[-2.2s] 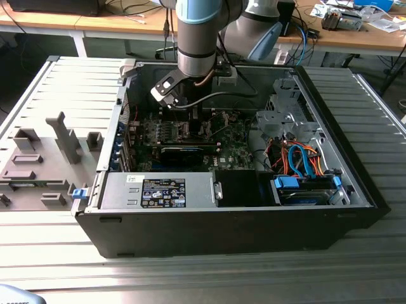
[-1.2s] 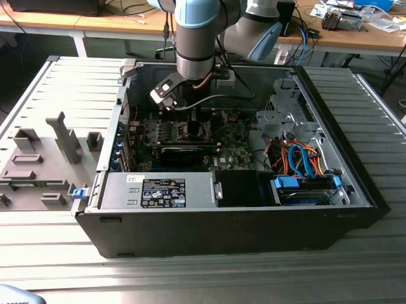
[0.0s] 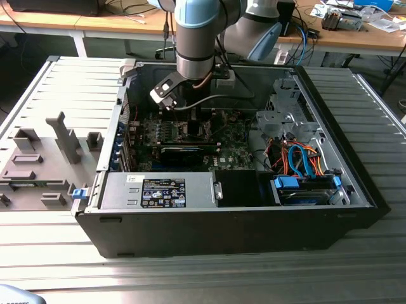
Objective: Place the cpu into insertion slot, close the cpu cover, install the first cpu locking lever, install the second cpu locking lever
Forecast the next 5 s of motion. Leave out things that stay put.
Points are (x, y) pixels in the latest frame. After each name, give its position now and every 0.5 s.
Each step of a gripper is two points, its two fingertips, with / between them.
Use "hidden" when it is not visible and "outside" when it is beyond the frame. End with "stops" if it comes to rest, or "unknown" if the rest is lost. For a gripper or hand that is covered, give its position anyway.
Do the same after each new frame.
gripper: (193, 139)/(192, 125) (193, 137)/(193, 123) (193, 135)/(193, 124) (193, 133)/(193, 126) (193, 130)/(193, 129) (193, 128)/(193, 128) (193, 122)/(193, 122) (194, 116)/(194, 115) (194, 113)/(194, 113) stops

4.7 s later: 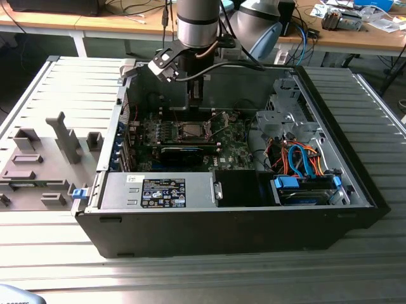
metal CPU socket cover: (218, 124) (218, 124) (218, 124) (218, 124) (218, 124) (218, 124) (218, 124) (217, 124) (216, 123) (213, 122) (210, 121)
gripper: (194, 113)/(194, 113) (201, 113)/(201, 113) (209, 114)/(209, 113) (217, 114)/(217, 114) (226, 114)/(226, 114) (232, 114)/(232, 114) (236, 117)/(236, 116) (234, 118)/(234, 118) (230, 118)/(230, 118) (226, 118)/(226, 118) (220, 117)/(220, 117)

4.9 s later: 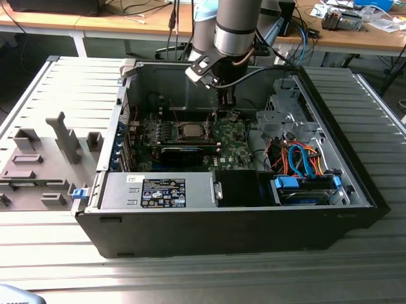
metal CPU socket cover: (211, 120) (206, 123) (202, 125) (198, 127) (193, 129) stops
gripper: (221, 117)/(221, 117) (215, 117)/(215, 117) (207, 117)/(207, 117) (199, 119)/(199, 119) (196, 121)/(196, 121) (190, 125)/(190, 125) (189, 128)/(189, 128) (187, 130)/(187, 130) (185, 132)/(185, 132) (189, 132)/(189, 132) (191, 126)/(191, 125)

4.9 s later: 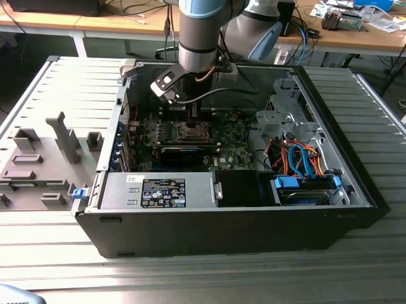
gripper: (191, 128)/(191, 128) (192, 118)/(192, 117) (192, 112)/(192, 111) stops

